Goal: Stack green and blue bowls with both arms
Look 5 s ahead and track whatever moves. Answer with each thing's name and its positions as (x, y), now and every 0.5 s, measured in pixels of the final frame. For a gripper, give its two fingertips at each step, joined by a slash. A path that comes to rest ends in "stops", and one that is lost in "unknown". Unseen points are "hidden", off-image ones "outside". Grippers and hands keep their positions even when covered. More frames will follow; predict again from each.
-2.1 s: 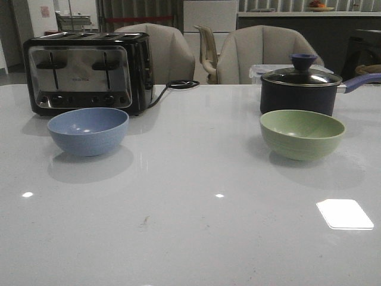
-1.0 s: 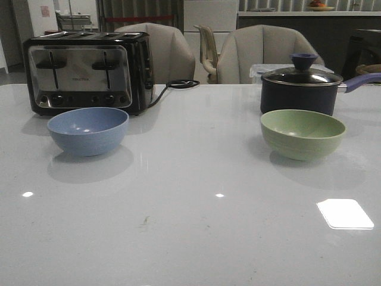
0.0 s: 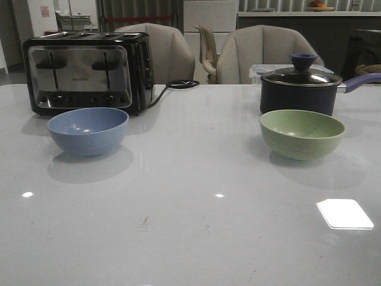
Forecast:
green bowl: (302, 135) (302, 135) (302, 135) (303, 135) (302, 132) (275, 125) (202, 148) (184, 193) stops
robot's right gripper: outside outside outside (341, 119)/(379, 123) (326, 140)/(341, 141) (302, 112)/(312, 112) (216, 142)/(227, 139) (200, 177)/(225, 171) (226, 102)/(258, 96) (373, 102)/outside outside

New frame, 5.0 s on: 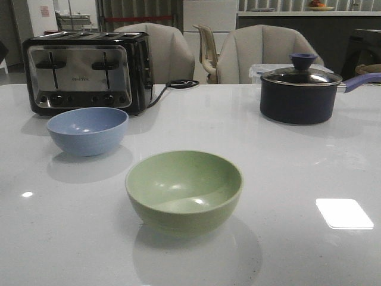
blue bowl: (88, 132) (88, 131) (87, 131) (101, 133) (135, 136) (170, 140) (186, 166) (185, 170) (183, 172) stops
robot's left gripper: outside (13, 89)/(47, 92) (49, 128)/(70, 129) (51, 112)/(59, 113) (81, 25)/(89, 26) (137, 101)/(144, 103) (151, 149)/(159, 151) (138, 97)/(165, 102) (20, 21)/(47, 23) outside outside

